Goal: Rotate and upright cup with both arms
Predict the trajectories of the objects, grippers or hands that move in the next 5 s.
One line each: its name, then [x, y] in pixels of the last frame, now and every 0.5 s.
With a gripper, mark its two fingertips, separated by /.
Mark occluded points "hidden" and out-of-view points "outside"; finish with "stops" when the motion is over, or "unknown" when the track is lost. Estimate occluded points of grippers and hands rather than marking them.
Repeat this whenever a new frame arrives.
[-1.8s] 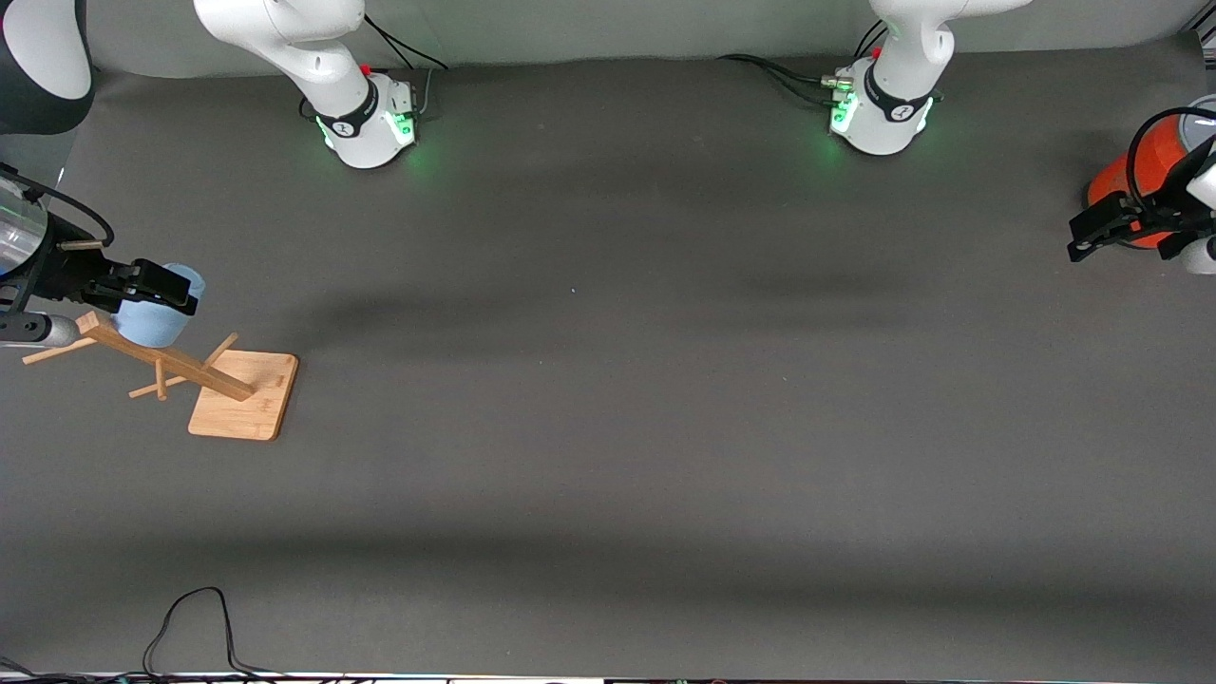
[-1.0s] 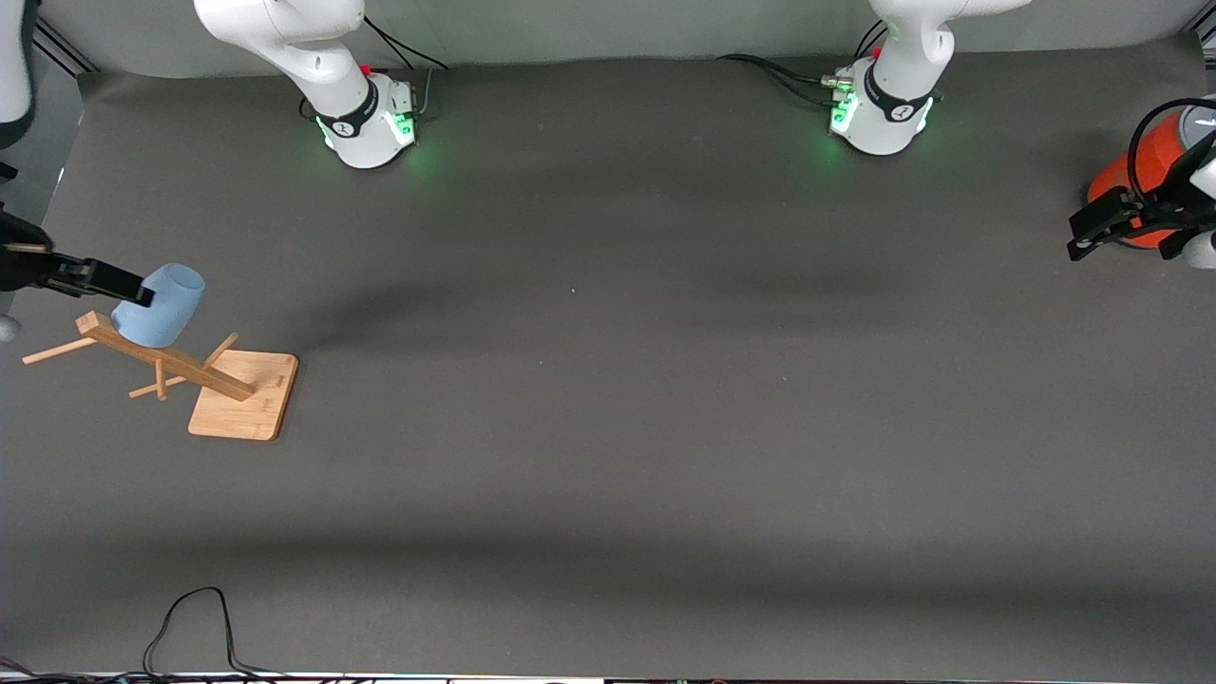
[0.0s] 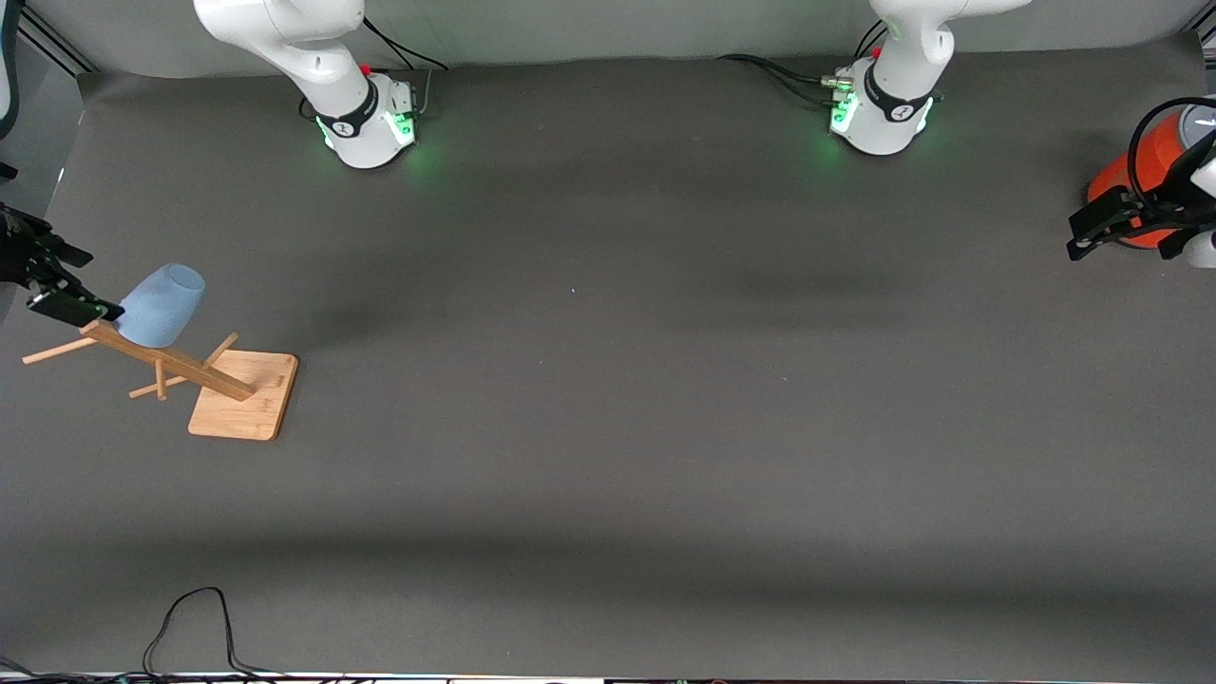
light blue cup: [160, 306] [160, 306] [160, 306] [160, 305] [161, 299] [204, 267] [318, 231] [474, 238] [599, 270] [638, 296] [653, 314]
robot's right gripper: [90, 264]/[118, 313] [121, 272]/[140, 324] [155, 283]/[174, 331] [161, 289]/[179, 330] [157, 286]/[175, 325] [187, 252]/[207, 291] [312, 215]/[330, 258] [477, 220]/[487, 267] [603, 250]/[604, 294] [641, 279]/[635, 317] [649, 296]/[643, 331]

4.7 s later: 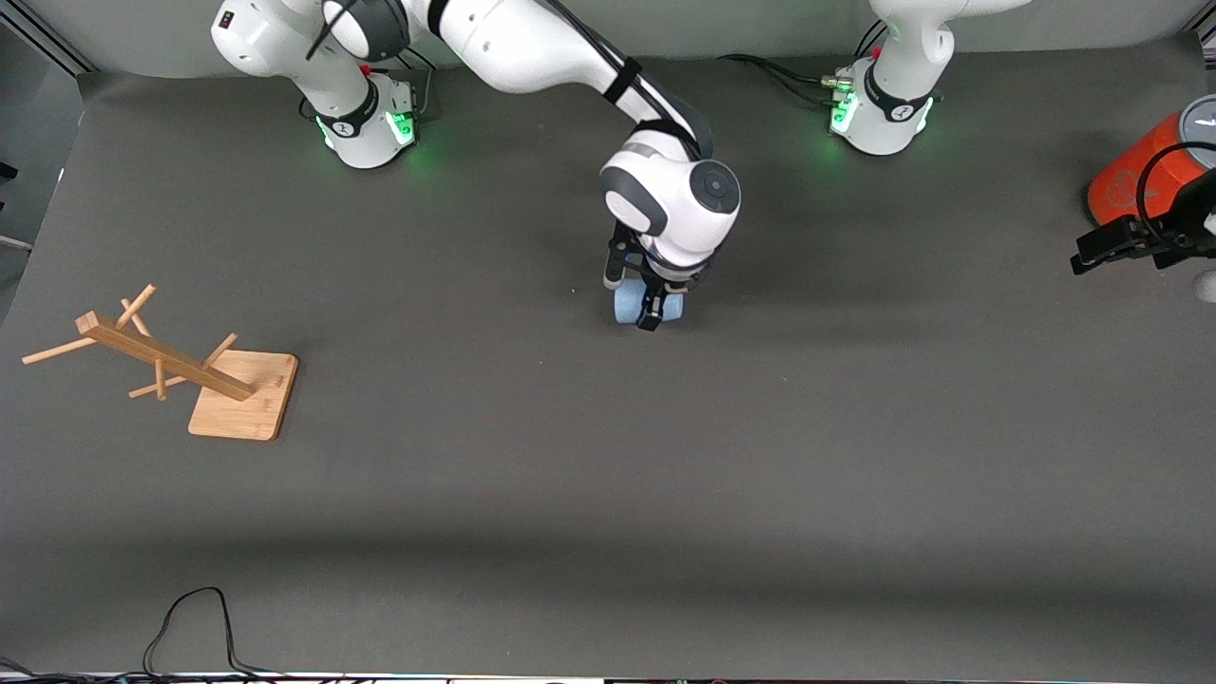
robot's left gripper: [1078, 267]/[1154, 262] [1071, 275]/[1146, 270] [1028, 277]/[1103, 277] [977, 274]/[1051, 276] [928, 274]/[996, 273] [810, 275]/[877, 265] [701, 278]/[760, 262] [629, 257]/[677, 243] [616, 264]/[656, 252] [634, 281]/[649, 276] [641, 281]/[650, 278]
robot's right gripper: [647, 287]/[640, 324] [650, 296]/[645, 331] [651, 295]/[645, 334] [652, 276]/[643, 323] [518, 227]/[524, 290] [272, 230]/[312, 285] [122, 264]/[184, 293] [84, 305]/[156, 311] [92, 320]/[165, 317] stops

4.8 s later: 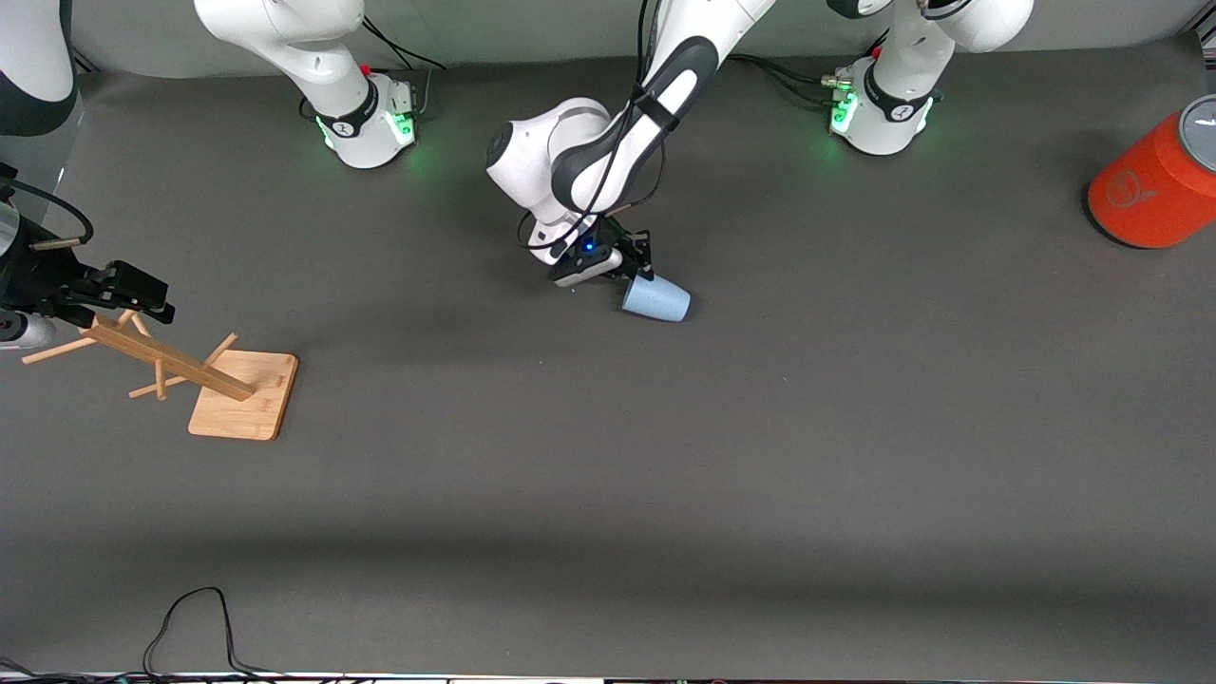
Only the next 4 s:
robot's left gripper: [641, 280]/[650, 276] [647, 291]/[650, 290] [683, 307]/[686, 306] [695, 296]/[698, 296] [664, 287]/[667, 288] [659, 283]/[666, 283] [639, 274]/[685, 274] [711, 304]/[771, 302] [902, 302]/[974, 298]

